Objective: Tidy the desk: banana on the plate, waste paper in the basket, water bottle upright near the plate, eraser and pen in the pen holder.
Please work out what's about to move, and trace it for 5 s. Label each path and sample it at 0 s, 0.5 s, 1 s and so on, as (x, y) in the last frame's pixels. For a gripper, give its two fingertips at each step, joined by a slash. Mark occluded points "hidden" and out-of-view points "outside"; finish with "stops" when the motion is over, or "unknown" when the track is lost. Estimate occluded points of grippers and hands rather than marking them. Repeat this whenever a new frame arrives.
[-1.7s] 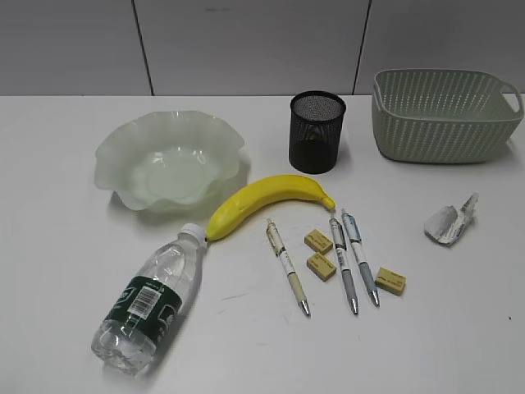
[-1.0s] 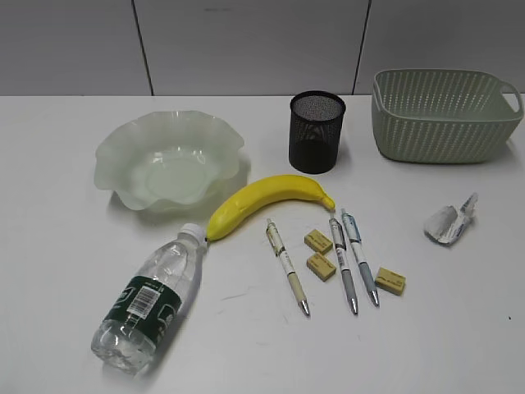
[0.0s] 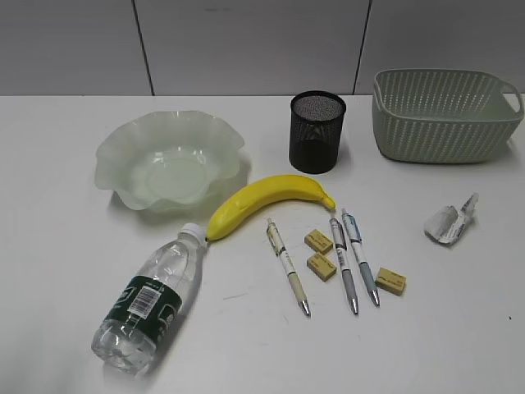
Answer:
yellow banana: (262, 199) (262, 199) (262, 199) (262, 204) (264, 193) (223, 127) (170, 144) (162, 160) stops
robot's left gripper: outside (166, 101)/(187, 123) (284, 143)/(298, 166) (276, 181)/(288, 205) (274, 181)/(284, 198) (245, 106)/(258, 123) (153, 103)/(171, 114) (154, 124)/(180, 137) (21, 94)/(51, 105) outside outside

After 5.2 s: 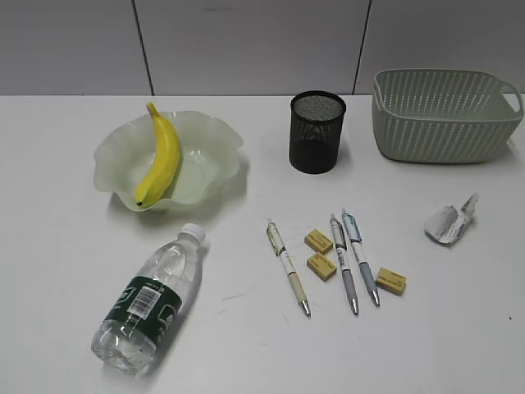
crumpled white paper: (450, 222) (455, 219) (461, 216) (468, 185) (475, 145) (483, 106) hidden (451, 130) (456, 131) stops
robot's left gripper: outside outside outside outside outside outside outside outside outside outside (49, 207)/(94, 223)
robot's right gripper: outside (486, 195)/outside (457, 197)/(476, 201) (486, 162)/(487, 162) (464, 183)/(503, 185) (491, 151)/(492, 151) (482, 16)/(505, 14) outside outside outside outside

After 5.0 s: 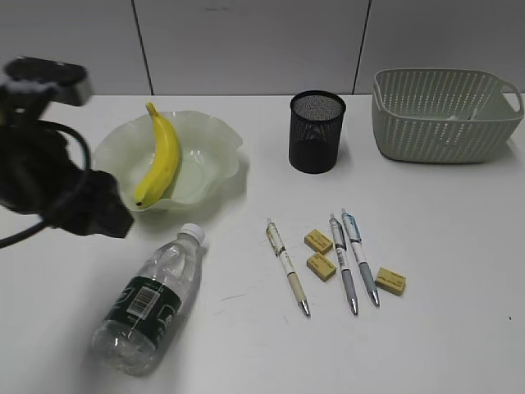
clear water bottle with green label: (148, 302) (145, 304) (140, 282) (133, 226) (127, 224) stops
robot's left gripper: (68, 209)/(111, 225) (154, 234)/(191, 248) (161, 243)/(185, 252) (122, 153)/(150, 161) (124, 181)/(151, 190) (105, 147)/(146, 161) outside outside stops

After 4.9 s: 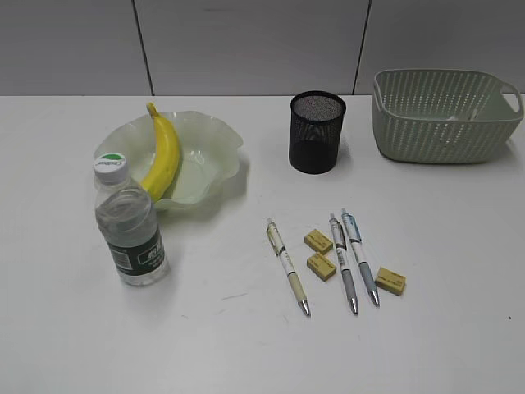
blue and white pen: (360, 257) (360, 257) (360, 257) (360, 255) (362, 246) (363, 237) (350, 202) (334, 163) (318, 124) (316, 118) (316, 118)
small tan eraser: (390, 281) (390, 281) (391, 281) (393, 281) (400, 280) (407, 280) stops
robot's right gripper: outside outside (403, 206)/(424, 202) (346, 231)/(365, 227) (347, 238)/(366, 234) (346, 227)/(357, 226) outside (311, 78)/(330, 75) (350, 44)/(383, 37) outside outside

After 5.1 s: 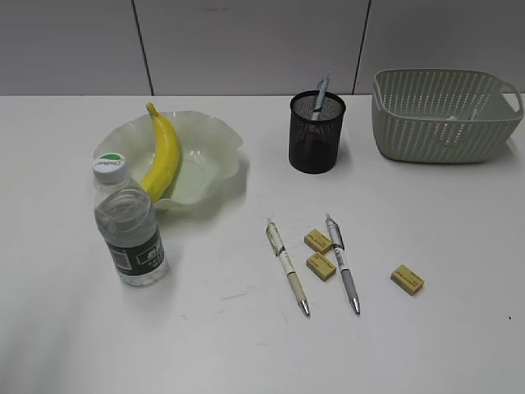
beige and white pen: (288, 267) (288, 267) (288, 267) (288, 267) (288, 267) (308, 200) (342, 88) (325, 68) (314, 95) (308, 123) (308, 123)
robot's left gripper: outside (68, 8)/(96, 19) (296, 181)/(327, 191) (260, 217)/(291, 222) (261, 227)/(286, 228) (275, 218)/(285, 218) (352, 22)/(363, 23) outside (321, 22)/(338, 25) (278, 26)/(304, 34) (138, 88)/(161, 98)

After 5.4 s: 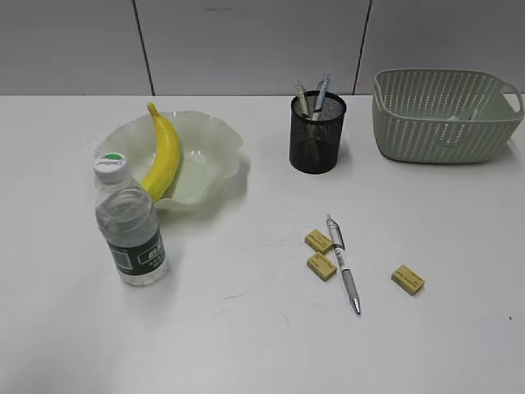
grey and white pen: (343, 264) (343, 264) (343, 264) (343, 265) (343, 265) (345, 265) (346, 245) (340, 152) (337, 50) (328, 87) (322, 115)
robot's right gripper: outside outside outside (418, 179)/(442, 175) (335, 215)/(361, 211) (323, 223)/(348, 220) (330, 232)/(340, 230) (319, 59)/(331, 57) (334, 21)/(346, 19) (325, 21)/(359, 15) (436, 147)/(469, 134)

